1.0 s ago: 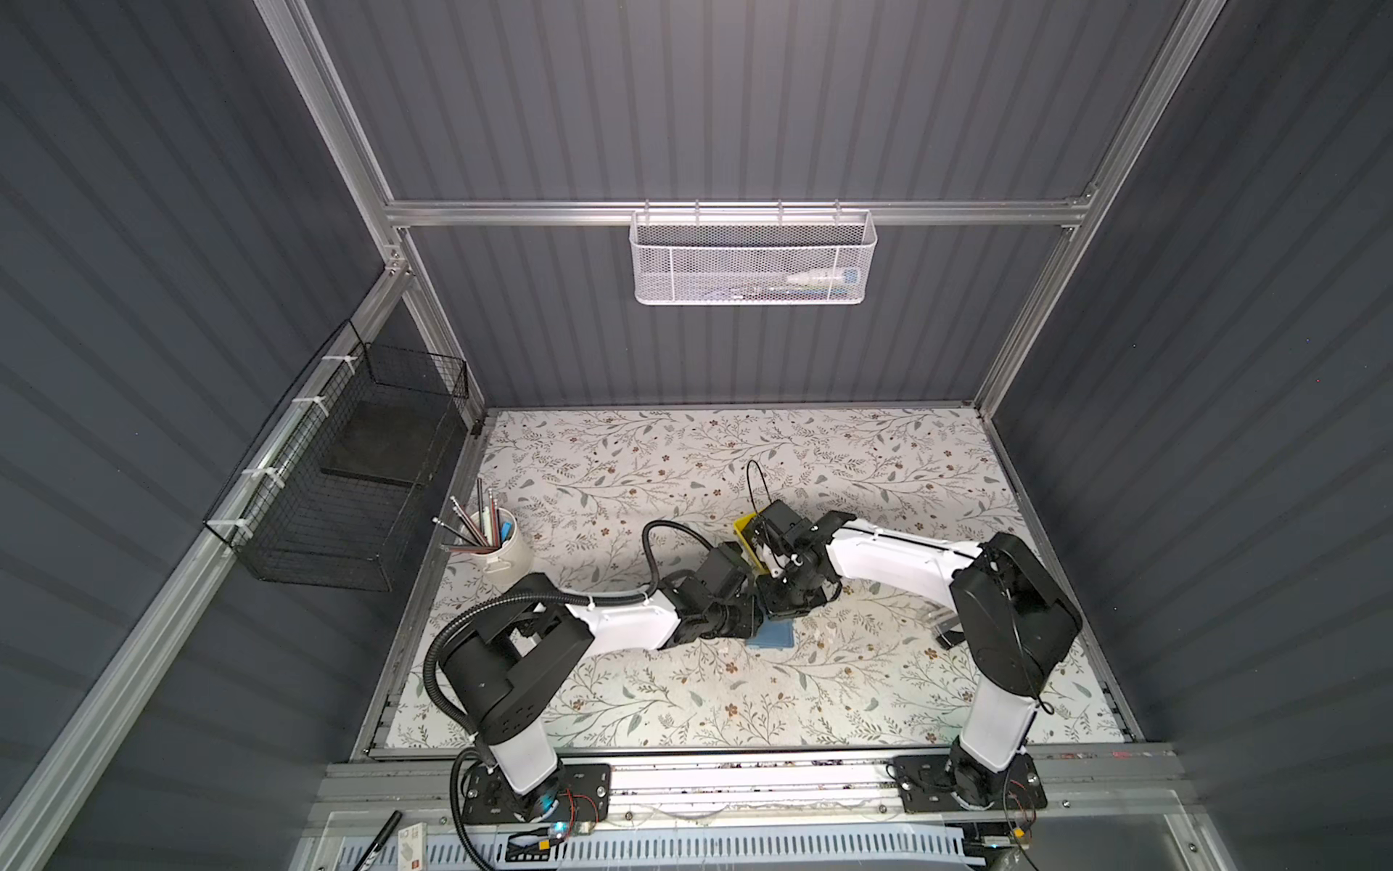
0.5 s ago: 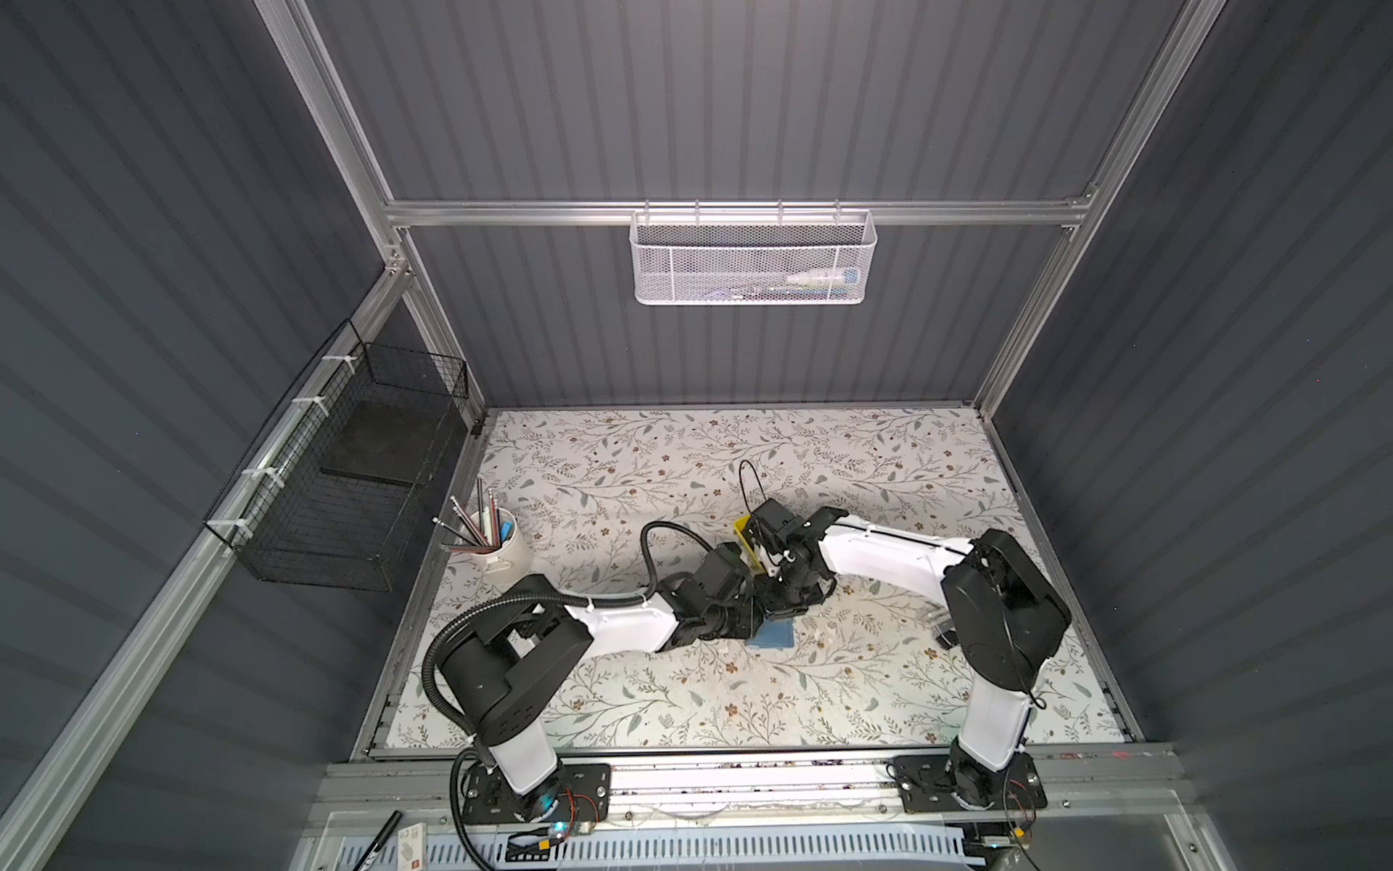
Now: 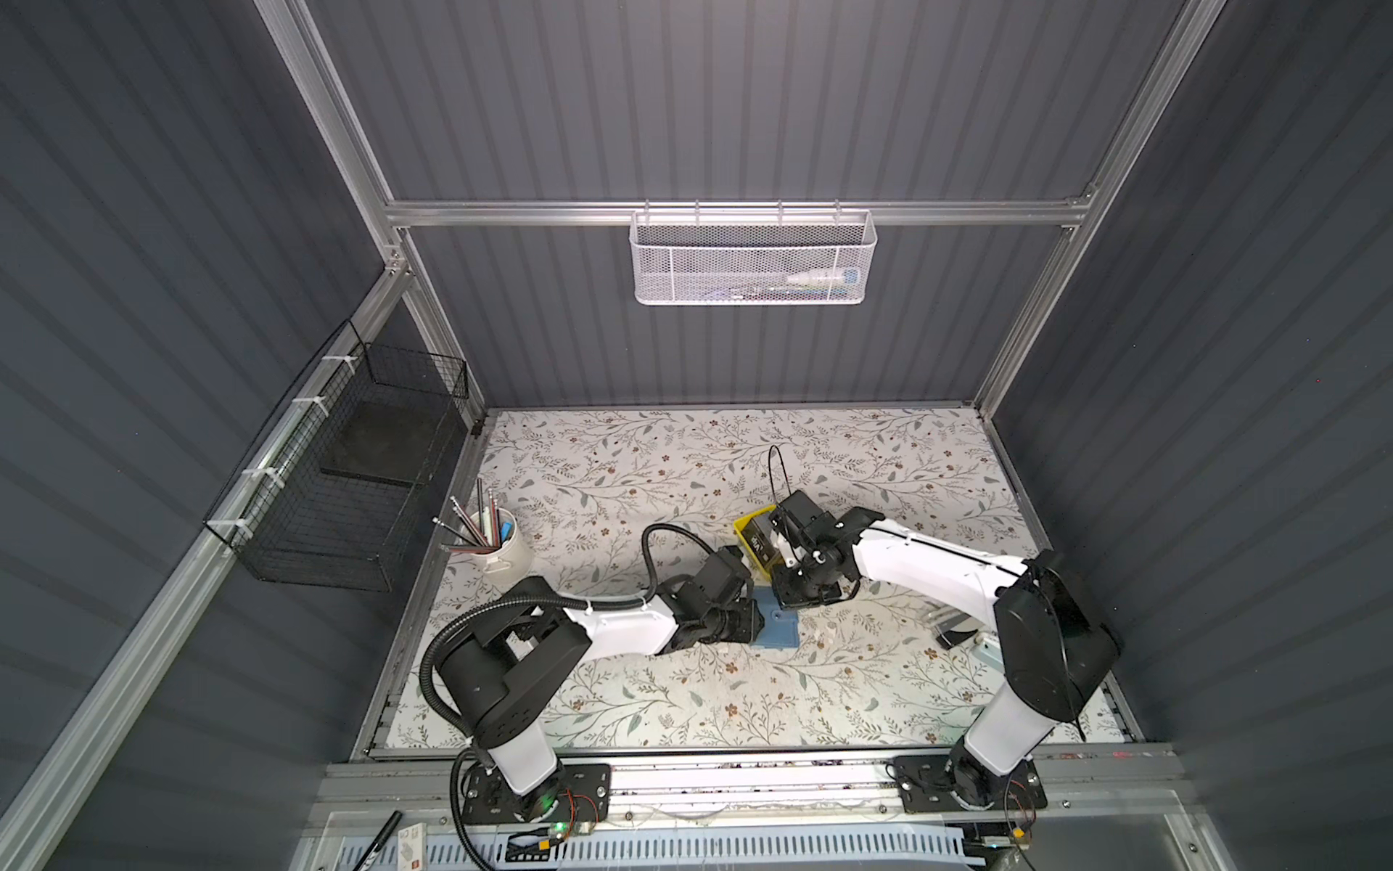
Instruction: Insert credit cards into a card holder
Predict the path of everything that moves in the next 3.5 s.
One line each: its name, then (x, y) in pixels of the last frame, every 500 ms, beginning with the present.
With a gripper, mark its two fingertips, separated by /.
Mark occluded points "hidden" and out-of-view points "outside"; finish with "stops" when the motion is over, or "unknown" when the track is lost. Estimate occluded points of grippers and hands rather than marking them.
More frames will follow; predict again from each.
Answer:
robot's left gripper: (747, 622)/(762, 623) (744, 621)/(761, 622) (720, 595)/(758, 597) (655, 563)/(708, 562) (582, 540)/(636, 542) (546, 544)/(597, 543) (545, 538)/(594, 536) (546, 527)/(595, 525)
robot's right gripper: (779, 603)/(784, 603) (784, 605)/(795, 604) (798, 597)/(830, 594) (836, 567)/(883, 570) (903, 540)/(956, 554) (921, 535)/(976, 548) (919, 526)/(973, 536) (916, 514)/(969, 523)

